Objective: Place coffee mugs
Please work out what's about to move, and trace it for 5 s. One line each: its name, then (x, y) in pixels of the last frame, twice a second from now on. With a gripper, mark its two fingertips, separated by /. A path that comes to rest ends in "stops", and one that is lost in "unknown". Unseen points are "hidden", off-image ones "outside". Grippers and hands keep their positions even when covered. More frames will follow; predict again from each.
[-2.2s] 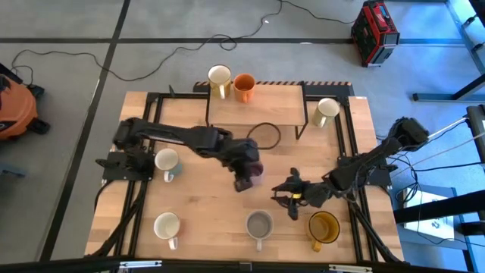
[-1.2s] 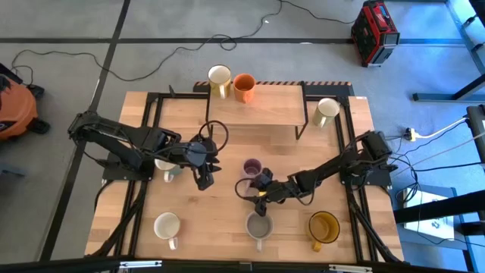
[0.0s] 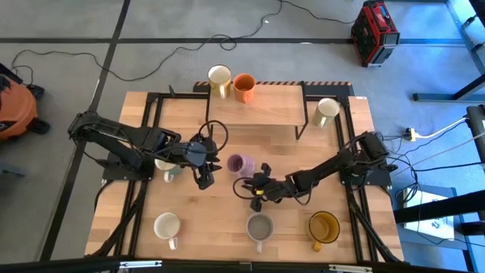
purple mug: (241, 165) (237, 165) (238, 162) (242, 161) (242, 161) (240, 161) (237, 162) (236, 160) (243, 153) (258, 140) (272, 113)
robot's left gripper: (219, 162)/(221, 168) (219, 162)/(221, 168) (220, 162)/(221, 168) (222, 162)/(223, 168) (222, 163)/(223, 169) (222, 163)/(223, 169) (222, 163)/(223, 169) (222, 163)/(223, 169) (221, 171)/(222, 177) (225, 171)/(225, 178) (228, 162)/(228, 169)
robot's right gripper: (242, 186)/(242, 185) (241, 177)/(241, 176) (249, 177)/(249, 176) (249, 182)/(252, 176) (242, 187)/(244, 176) (235, 186)/(235, 180) (235, 183)/(235, 182) (234, 182)/(234, 180) (242, 181)/(242, 179) (261, 170)/(261, 168) (270, 133)/(270, 131)

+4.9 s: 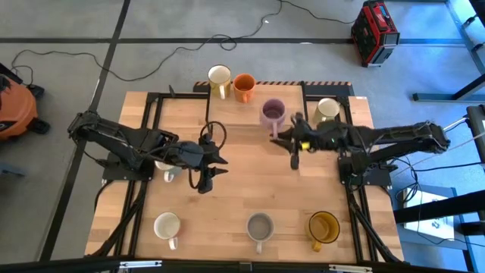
purple mug: (273, 115) (269, 98) (267, 88) stops
robot's left gripper: (227, 164)/(228, 171) (230, 159)/(231, 166) (231, 159)/(231, 166) (232, 155)/(233, 162) stops
robot's right gripper: (270, 139)/(271, 137) (266, 109)/(267, 108) (265, 103)/(265, 102) (267, 102)/(267, 101) (264, 104)/(264, 103) (264, 106)/(264, 103) (265, 107)/(266, 102) (273, 107)/(275, 101) (281, 94)/(287, 89) (278, 88)/(283, 83) (283, 96)/(287, 90)

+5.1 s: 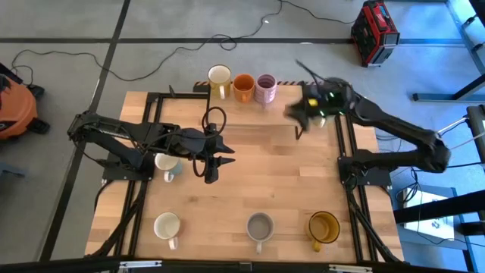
gray mug: (260, 228) (260, 228) (260, 228) (260, 228) (260, 228) (257, 223) (254, 218) (251, 215) (251, 212) (252, 208) (252, 206)
robot's left gripper: (234, 153)/(234, 160) (233, 165)/(233, 172) (229, 194)/(229, 201) (225, 205)/(223, 212) stops
robot's right gripper: (283, 114)/(285, 109) (285, 188)/(284, 178) (280, 234)/(279, 225) (276, 261)/(275, 251) (264, 255)/(264, 245) (257, 247)/(258, 238) (253, 246)/(254, 236) (249, 240)/(250, 233) (246, 237)/(247, 232) (245, 231)/(246, 229) (245, 231)/(245, 231)

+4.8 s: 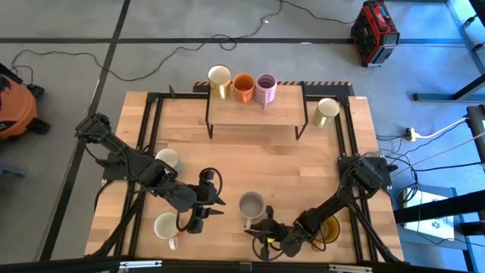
gray mug: (252, 207) (254, 203) (269, 173) (279, 128) (289, 102) (289, 97) (289, 91) stops
robot's left gripper: (225, 205)/(223, 213) (224, 206)/(222, 213) (221, 201)/(219, 209) (228, 182)/(228, 189) (233, 164)/(234, 171) (235, 156)/(236, 163) stops
robot's right gripper: (245, 231)/(245, 230) (247, 230)/(247, 229) (263, 198)/(263, 197) (277, 150)/(277, 149) (286, 119)/(286, 119) (288, 107)/(288, 106) (286, 105)/(286, 104) (286, 108)/(286, 107) (288, 107)/(288, 103) (291, 105)/(292, 101) (299, 109)/(300, 105)

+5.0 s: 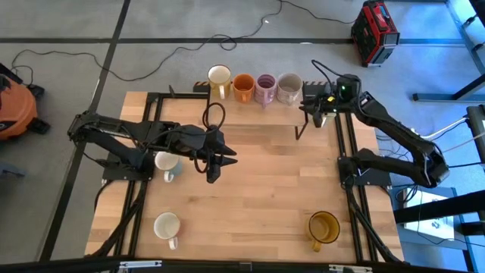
light blue and white mug: (168, 163) (168, 163) (168, 163) (169, 163) (170, 165) hidden hidden hidden (199, 173) (215, 181) (215, 181)
robot's left gripper: (236, 155)/(237, 161) (235, 160)/(235, 167) (211, 182)/(211, 189) (180, 167)/(181, 174) (168, 168)/(171, 176) (169, 166)/(172, 174) (173, 170)/(174, 173) (180, 172)/(180, 173) (200, 179)/(200, 180) (216, 188)/(216, 189) (219, 189)/(220, 192)
robot's right gripper: (299, 108)/(300, 104) (290, 140)/(290, 135) (273, 178)/(272, 172) (253, 188)/(254, 182) (250, 189)/(251, 183) (250, 189)/(251, 184) (250, 189)/(251, 184) (250, 189)/(251, 183) (248, 203)/(250, 193) (249, 208)/(251, 198) (249, 207)/(251, 197)

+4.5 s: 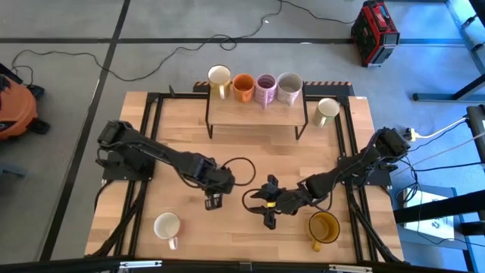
light blue and white mug: (215, 181) (215, 181) (216, 181) (216, 180) (216, 180) (216, 180) (216, 180) (216, 180) (217, 177) (217, 180) (215, 170)
robot's left gripper: (216, 188)/(216, 189) (219, 189)/(220, 192) (217, 186)/(219, 193) (206, 178)/(206, 187) (195, 172)/(195, 181) (195, 171)/(195, 180) (196, 172)/(196, 181) (197, 172)/(196, 181) (197, 171)/(197, 180) (197, 171)/(196, 180) (189, 167)/(188, 176)
robot's right gripper: (249, 208)/(251, 198) (249, 207)/(251, 197) (249, 207)/(251, 197) (234, 215)/(235, 204) (217, 211)/(219, 200) (210, 209)/(214, 199) (207, 205)/(211, 195) (207, 201)/(210, 194) (208, 198)/(208, 198) (207, 200)/(207, 200) (207, 191)/(207, 191)

